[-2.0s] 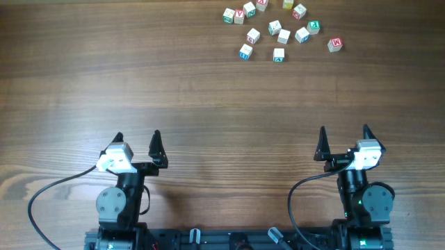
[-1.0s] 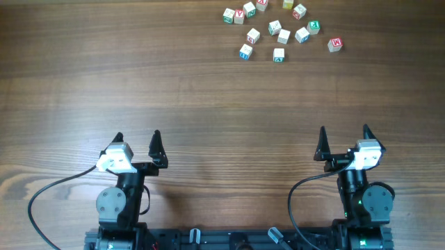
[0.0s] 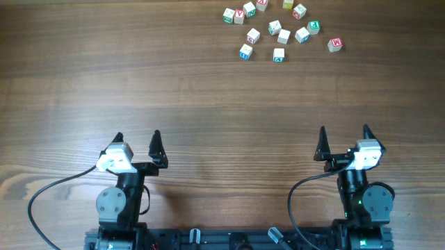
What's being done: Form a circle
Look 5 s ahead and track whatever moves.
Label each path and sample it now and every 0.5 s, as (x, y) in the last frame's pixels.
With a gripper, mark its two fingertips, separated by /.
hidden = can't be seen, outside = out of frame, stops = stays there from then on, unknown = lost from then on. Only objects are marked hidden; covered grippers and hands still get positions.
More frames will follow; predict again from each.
plain white block: (284, 36) (284, 36) (284, 36) (284, 36) (284, 36) (284, 36) hidden hidden hidden hidden (277, 78)
robot's right gripper: (323, 127)/(363, 125) (323, 126)/(356, 127) (314, 125)/(339, 123) (314, 103)/(346, 100) (297, 54)/(326, 61) (274, 26)/(302, 35) (271, 27)/(292, 38) (277, 30)/(292, 38) (280, 32)/(289, 37) (288, 14)/(296, 17) (285, 52)/(293, 55)

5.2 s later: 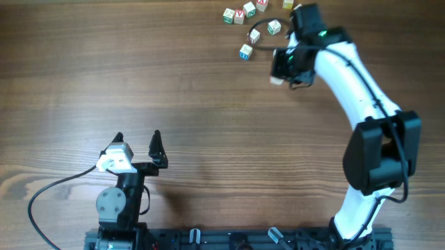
plain white block: (277, 78) hidden (252, 108) stops
white block with red letter: (253, 36) (253, 36) (253, 36) hidden hidden hidden hidden hidden hidden (283, 79) (267, 79)
robot's left gripper: (122, 133)/(157, 131) (122, 133)/(157, 131) (122, 133)/(157, 131) (122, 133)/(157, 131) (122, 133)/(157, 131) (122, 133)/(157, 131) (122, 133)/(157, 131) (122, 133)/(157, 131) (122, 133)/(157, 131) (122, 133)/(157, 131) (130, 128)/(164, 131)
robot's right gripper: (271, 75)/(279, 78) (252, 99)/(262, 102) (245, 93)/(266, 102) (232, 55)/(265, 63) (241, 15)/(271, 25) (234, 25)/(256, 38) (245, 28)/(259, 36) (251, 34)/(259, 37) (284, 46)/(294, 46) (278, 86)/(287, 87) (261, 76)/(269, 75)

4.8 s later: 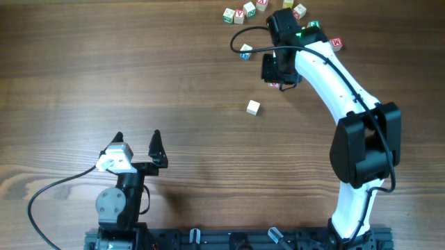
white block with red letter: (275, 81) (256, 77) (249, 76) hidden (249, 85) stops
white block with blue letter: (245, 51) (245, 51) (245, 51) (245, 51) (245, 51) (245, 51) (246, 51) (246, 51) (243, 55) (227, 77) (222, 100)
robot's left gripper: (121, 133)/(157, 131) (144, 138)/(170, 134) (161, 98)/(184, 93) (150, 71)/(174, 62) (146, 65)/(172, 58) (191, 23)/(220, 26) (240, 45)/(262, 57) (242, 46)/(255, 54) (242, 52)/(249, 55) (222, 51)/(228, 53) (220, 95)/(226, 96)
robot's right gripper: (269, 77)/(278, 78) (251, 73)/(258, 70) (245, 74)/(251, 71) (244, 86)/(252, 83) (240, 91)/(258, 83) (291, 36)/(325, 41) (326, 42)/(358, 56) (326, 45)/(358, 60) (325, 45)/(357, 60) (321, 52)/(352, 66) (305, 75)/(332, 88)

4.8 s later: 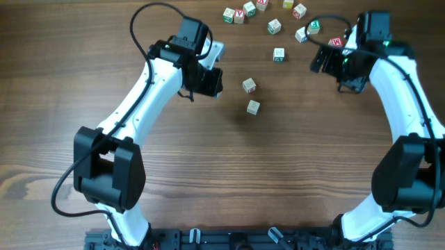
white block with blue letter: (215, 92) (232, 112) (232, 115) hidden hidden hidden hidden (229, 97) stops
robot's left gripper: (213, 87)/(220, 89) (230, 108)/(235, 110) (229, 110)/(236, 112) (222, 99)/(229, 101) (224, 97)/(232, 99) (226, 97)/(233, 99) (226, 94)/(236, 98) (216, 90)/(243, 100) (170, 92)/(201, 84) (160, 98)/(188, 83) (160, 98)/(188, 84)
robot's right gripper: (311, 67)/(340, 80) (294, 77)/(320, 89) (277, 81)/(304, 91) (279, 80)/(306, 92) (280, 80)/(306, 92) (280, 80)/(306, 92) (280, 80)/(306, 92) (280, 80)/(306, 92) (261, 75)/(290, 76) (244, 85)/(266, 80) (249, 90)/(259, 87)

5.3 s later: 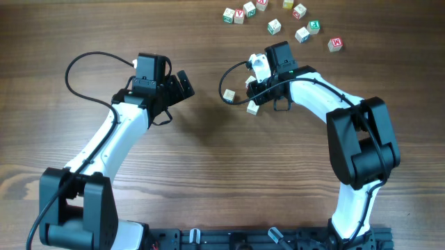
white block with red letter: (251, 83) (251, 84) hidden hidden hidden hidden hidden hidden (256, 92) (255, 94) (251, 97)
robot's right gripper: (249, 94)/(255, 91) (245, 76)/(274, 73) (243, 79)/(262, 89) (250, 82)/(258, 87) (247, 89)/(255, 87) (243, 100)/(251, 96) (248, 100)/(262, 95) (252, 97)/(267, 92) (255, 98)/(265, 93) (255, 99)/(262, 96) (251, 101)/(257, 97)

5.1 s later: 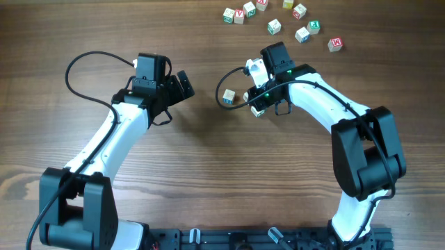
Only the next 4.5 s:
white block with red letter: (250, 97) (246, 96) (246, 94) (245, 95) (245, 95) (242, 99) (238, 102) (238, 101) (241, 99) (243, 98)
robot's right gripper: (250, 101)/(257, 98) (247, 99)/(253, 95) (247, 98)/(253, 94) (244, 99)/(250, 94) (247, 98)/(253, 94) (241, 105)/(247, 101) (240, 105)/(246, 101) (243, 104)/(249, 100) stops

